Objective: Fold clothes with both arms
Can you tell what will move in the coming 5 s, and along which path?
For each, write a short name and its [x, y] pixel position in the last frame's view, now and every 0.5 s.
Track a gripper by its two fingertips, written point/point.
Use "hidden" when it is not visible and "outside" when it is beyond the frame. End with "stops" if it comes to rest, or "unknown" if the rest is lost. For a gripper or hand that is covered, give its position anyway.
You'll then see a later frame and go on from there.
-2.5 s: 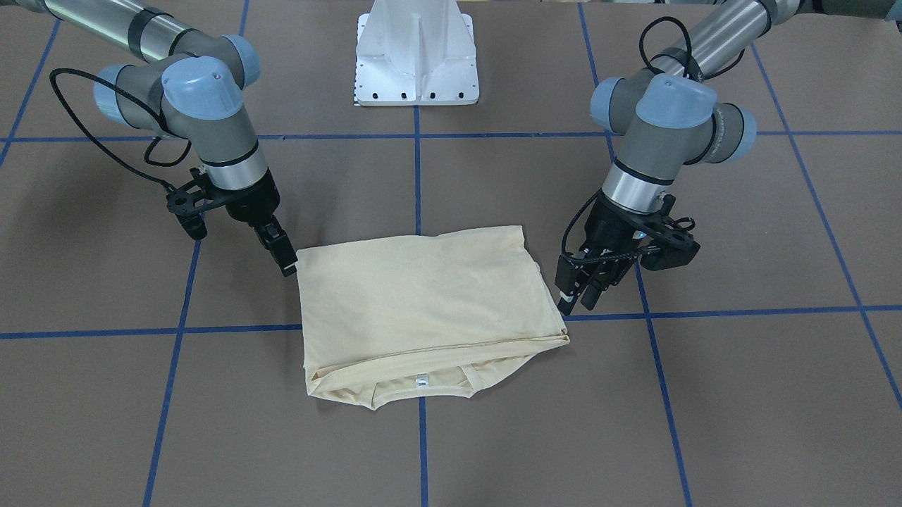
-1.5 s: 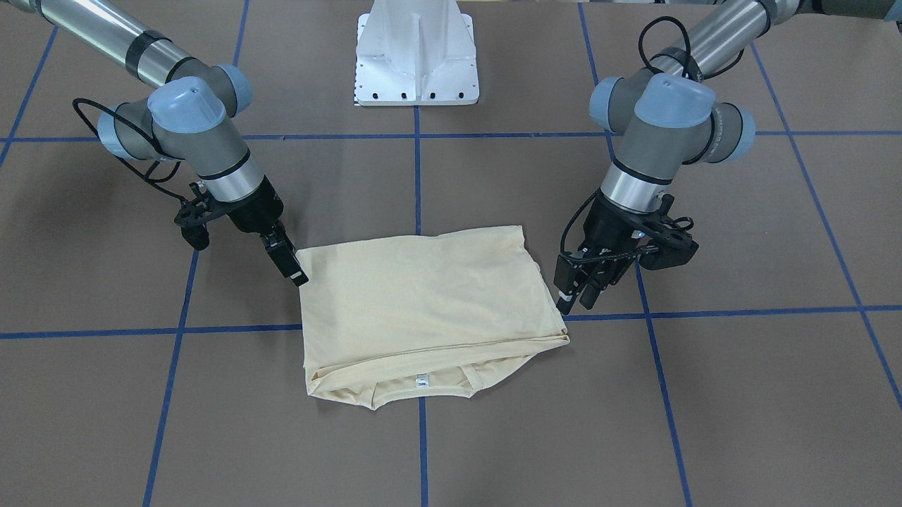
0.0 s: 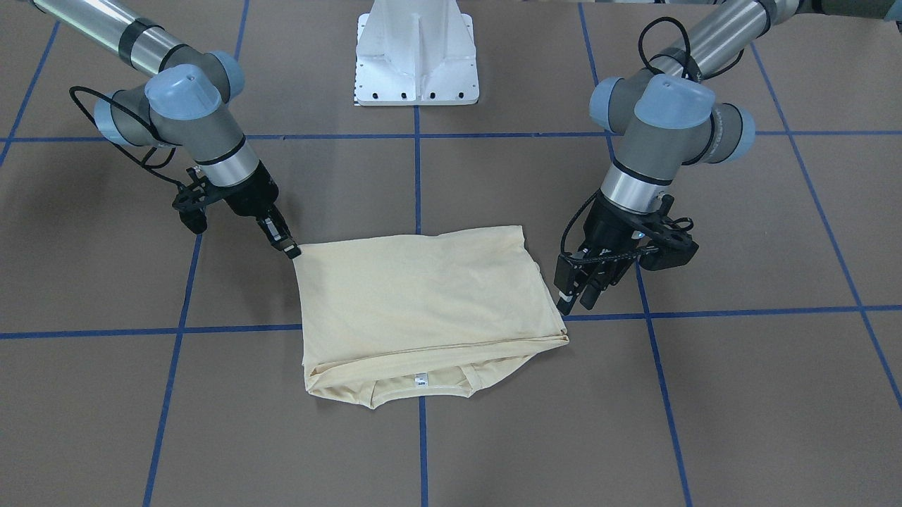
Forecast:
cream T-shirt: [421, 313] [405, 264] [388, 215] [381, 193] [381, 192] [381, 192] [381, 192] [381, 192] [394, 203] [415, 222] [436, 241]
robot's left gripper: [584, 308]/[563, 313] [579, 303]/[557, 307] [561, 283]/[539, 284] [534, 241]/[510, 238] [531, 215]/[498, 211] [522, 197]/[486, 197] [510, 201]/[478, 204] [502, 204]/[477, 207] [500, 206]/[483, 208] [496, 214]/[495, 214] [531, 278]/[530, 278]
robot's right gripper: [296, 256]/[296, 256] [294, 217]/[294, 216] [334, 116]/[333, 115] [356, 75]/[347, 71] [341, 125]/[319, 114] [307, 201]/[277, 189] [302, 221]/[268, 211] stops

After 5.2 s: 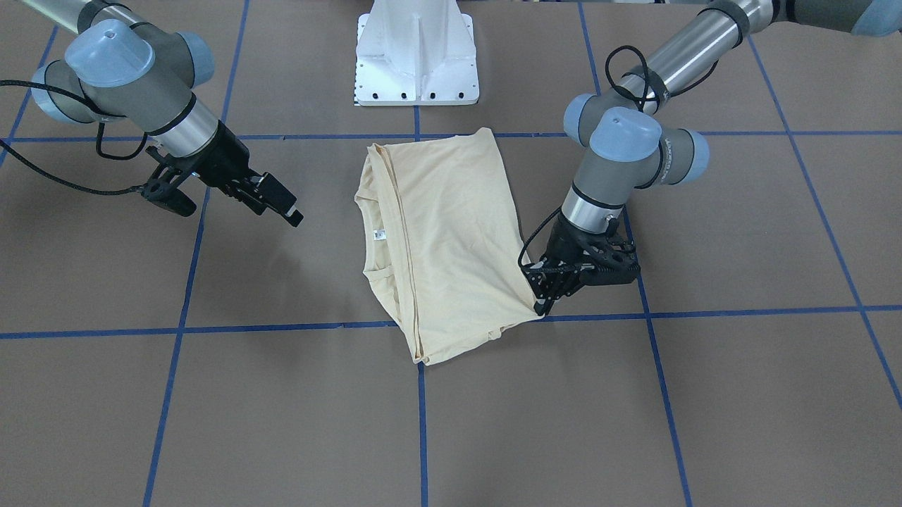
robot's left gripper: [540, 313]/[539, 313] [566, 356]/[540, 357] [579, 330]/[551, 329] [581, 326]/[552, 326] [581, 326]/[552, 326] [580, 325]/[551, 325] [580, 325]/[551, 324] [582, 322]/[553, 321] [587, 316]/[559, 315] [592, 291]/[564, 289] [571, 202]/[551, 204]
robot's right gripper: [299, 224]/[266, 214] [325, 221]/[291, 214] [400, 185]/[366, 177] [416, 164]/[390, 152] [408, 165]/[386, 153] [404, 166]/[382, 153] [401, 168]/[382, 156] [397, 170]/[388, 163] [396, 166]/[394, 165] [396, 162]/[395, 161] [394, 158]/[392, 157]

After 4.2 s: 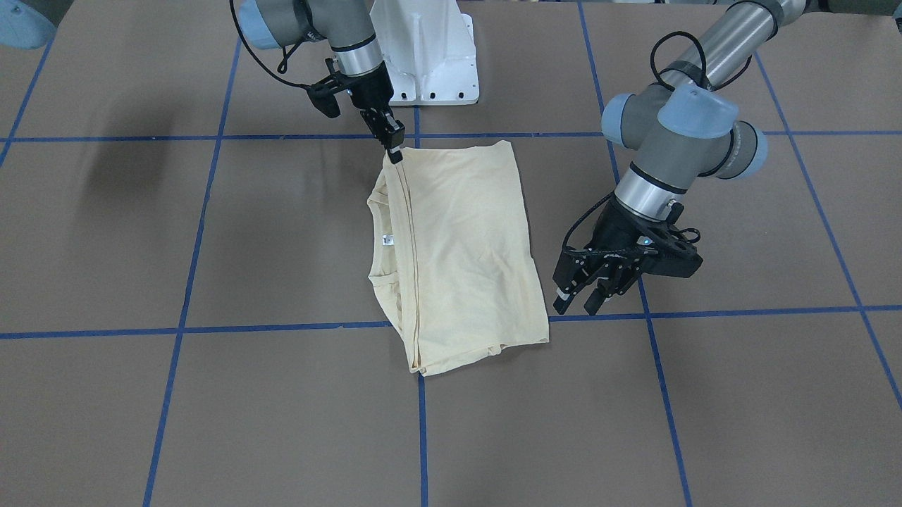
cream T-shirt: [455, 258] [455, 256] [455, 255] [455, 255] [455, 255] [455, 255] [455, 252] [455, 243] [455, 234] [457, 238] [461, 254]
robot's left gripper: [587, 313]/[559, 311] [593, 252]/[569, 251] [541, 177]/[521, 181] [521, 155]/[505, 160] [514, 148]/[500, 153] [510, 147]/[500, 151] [504, 147]/[503, 147] [492, 118]/[491, 118] [499, 108]/[499, 108] [515, 169]/[515, 169] [536, 244]/[536, 244]
robot's right gripper: [397, 163]/[396, 163] [395, 161]/[394, 160] [393, 156]/[392, 155] [393, 155]/[392, 154] [393, 155]/[392, 154] [393, 154]/[392, 153] [393, 154]/[392, 153] [389, 138]/[388, 137] [388, 145]/[387, 144] [405, 210]/[403, 208] [411, 268]/[410, 266]

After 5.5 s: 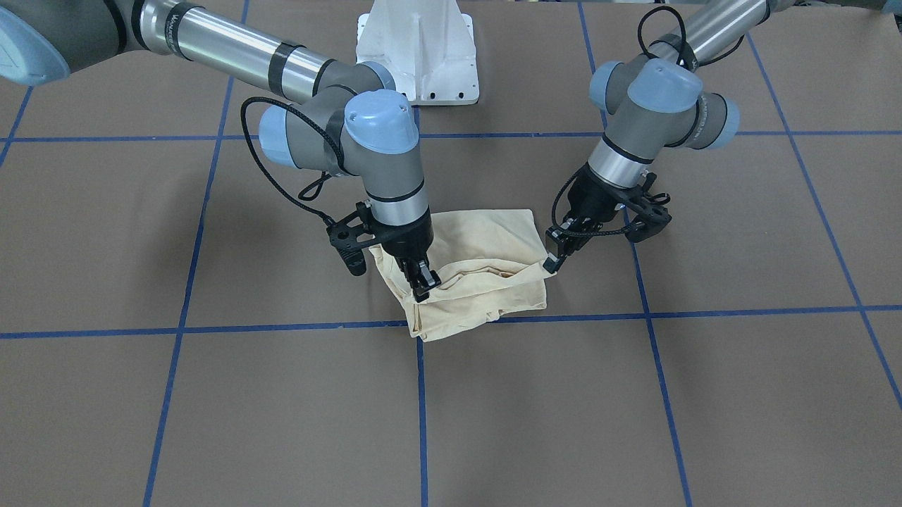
cream T-shirt: [465, 269] [466, 282] [464, 287] [461, 292] stops
robot's left gripper: [549, 271]/[549, 271] [549, 297]/[549, 297] [576, 328]/[569, 332] [590, 337]/[578, 342] [627, 331]/[612, 332] [777, 306]/[758, 301] outside outside outside outside outside
robot's right gripper: [422, 299]/[420, 297] [415, 318]/[413, 316] [419, 371]/[406, 352] [412, 397]/[378, 356] [296, 396]/[257, 361] [36, 380]/outside outside outside outside outside outside

